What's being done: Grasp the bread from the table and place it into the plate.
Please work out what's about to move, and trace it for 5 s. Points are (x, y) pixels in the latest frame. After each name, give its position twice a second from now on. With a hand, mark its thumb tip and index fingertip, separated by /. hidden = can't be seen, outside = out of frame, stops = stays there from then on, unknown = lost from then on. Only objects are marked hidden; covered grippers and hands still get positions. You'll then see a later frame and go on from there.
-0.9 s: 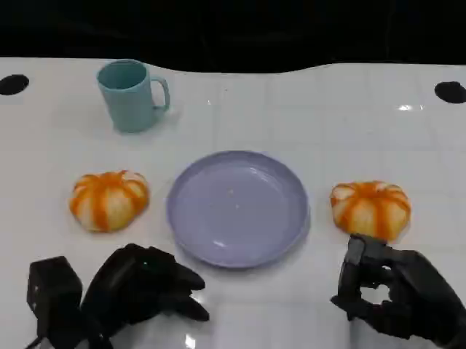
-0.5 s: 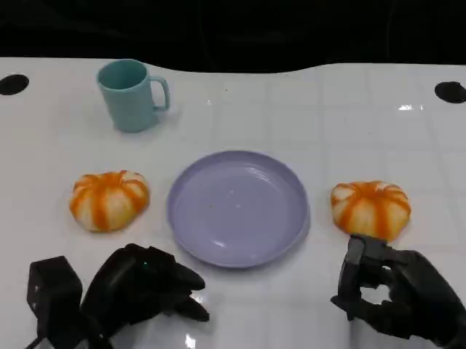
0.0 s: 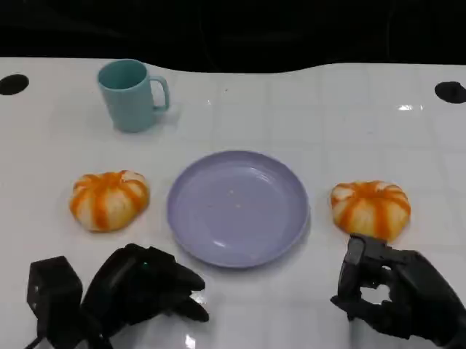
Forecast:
orange striped bread bun: (371, 212) (371, 212) (371, 212) (371, 212) (371, 212) (371, 212) (368, 207) (363, 196) (330, 187) (289, 179) (265, 190)
left black robot hand: (208, 318)/(204, 286) (208, 318)/(205, 286) (208, 318)/(205, 286) (207, 318)/(204, 287) (207, 320)/(204, 289) (207, 321)/(204, 290) (208, 322)/(204, 291) (208, 322)/(205, 291) (209, 324)/(206, 293) stops
right black robot hand: (331, 299)/(348, 309) (337, 281)/(328, 254) (347, 266)/(324, 206) (356, 259)/(337, 185) (357, 254)/(339, 184) (358, 249)/(341, 184) (356, 241)/(341, 184) (350, 230)/(339, 186) (319, 222)/(307, 184) (282, 215)/(267, 180) (260, 222)/(240, 188)

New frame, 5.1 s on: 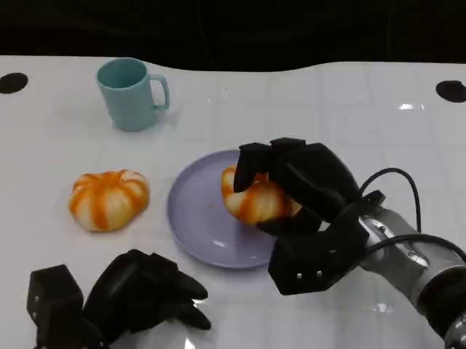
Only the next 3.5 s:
orange striped bread bun: (261, 194) (240, 222) (235, 225) (230, 227) stops
right black robot hand: (257, 225)/(237, 190) (248, 226)/(218, 173) (261, 238)/(233, 186) (274, 249)/(248, 199) (311, 280)/(301, 255) (341, 305)/(346, 304) (342, 301)/(356, 318) (337, 300)/(352, 316)

